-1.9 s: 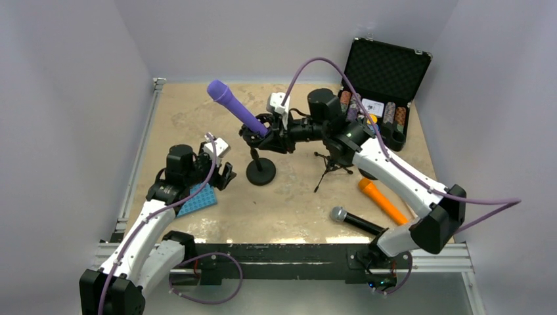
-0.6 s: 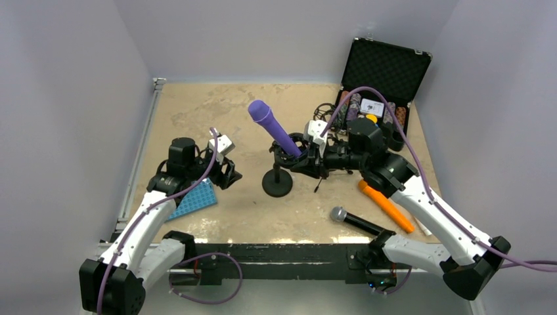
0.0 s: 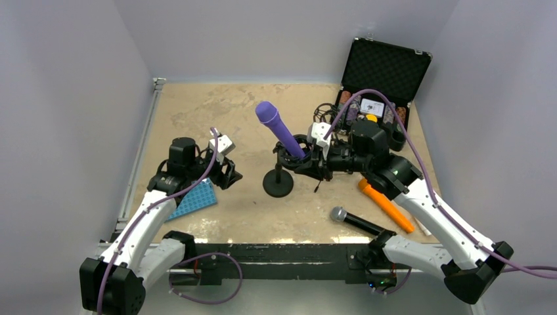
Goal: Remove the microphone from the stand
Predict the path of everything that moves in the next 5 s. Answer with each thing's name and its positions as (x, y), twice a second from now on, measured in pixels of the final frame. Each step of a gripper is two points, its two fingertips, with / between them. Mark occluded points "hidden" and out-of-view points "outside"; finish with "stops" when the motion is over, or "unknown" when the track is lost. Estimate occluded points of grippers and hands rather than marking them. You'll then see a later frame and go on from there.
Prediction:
purple microphone: (279, 129) (283, 119) (287, 116) stops
robot's right gripper: (295, 169)/(296, 164) (296, 172)/(300, 156) (296, 170)/(302, 150) (299, 168)/(305, 148) (301, 162)/(309, 140) (303, 145)/(318, 118) (301, 126)/(318, 104) (288, 129)/(299, 106) (281, 125)/(291, 107) (279, 123)/(288, 108) (279, 122)/(283, 113)

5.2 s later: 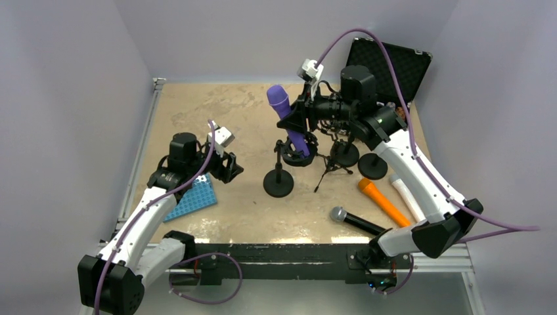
purple microphone: (287, 119) (288, 106) (314, 88) (365, 135) (365, 184) (364, 203) (361, 202) (363, 205) stops
robot's left gripper: (230, 157)/(243, 169) (231, 157)/(243, 169) (232, 158)/(244, 170) (232, 158)/(244, 170) (232, 157)/(244, 169) (232, 158)/(244, 170) (232, 158)/(244, 170) (232, 158)/(244, 169) (233, 159)/(244, 171) (244, 163)/(252, 178) (258, 148)/(263, 164)
robot's right gripper: (278, 123)/(282, 115) (278, 108)/(282, 98) (303, 90)/(309, 80) (360, 142)/(368, 131) (358, 190)/(362, 180) (353, 204)/(355, 195) (351, 205)/(354, 196) (354, 209)/(359, 196) (361, 210)/(366, 195) (364, 187)/(376, 167) (318, 137)/(325, 117)

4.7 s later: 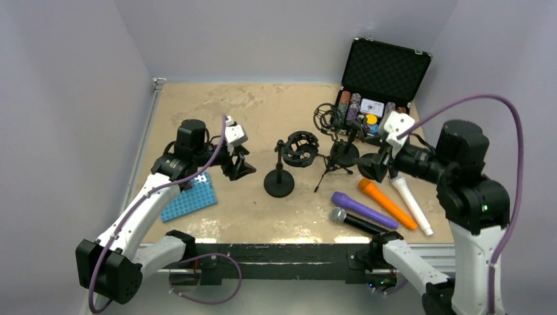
robot's left gripper: (249, 154)/(256, 169) (264, 151)/(269, 167) (271, 145)/(275, 159) (258, 137)/(266, 156) (267, 124)/(278, 130) (270, 135)/(279, 138) (273, 138)/(281, 140) (274, 137)/(282, 139) (272, 137)/(281, 138) (271, 142)/(280, 143) (271, 144)/(280, 145)
robot's right gripper: (353, 158)/(364, 139) (293, 140)/(297, 120) (281, 142)/(285, 124) (293, 152)/(297, 129) (309, 173)/(312, 149) (301, 167)/(304, 148) (299, 166)/(300, 152) (295, 164)/(296, 157) (294, 163)/(294, 157) stops

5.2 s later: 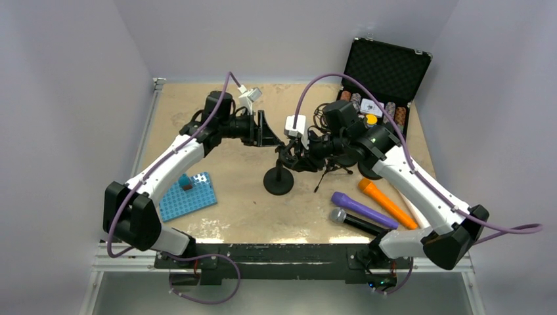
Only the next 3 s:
black microphone stand with shock mount: (286, 168) (285, 170) (285, 173) (290, 160) (298, 153) stops
robot's left gripper: (271, 145)/(280, 146) (272, 147)/(280, 148) (271, 155)/(279, 156) (261, 143)/(276, 146) (245, 141)/(264, 144) (243, 141)/(262, 145) (240, 126)/(259, 133)
robot's right gripper: (292, 167)/(293, 162) (291, 170)/(292, 165) (290, 175)/(291, 170) (290, 165)/(291, 161) (297, 153)/(299, 149) (296, 153)/(301, 144) (291, 121)/(306, 99)

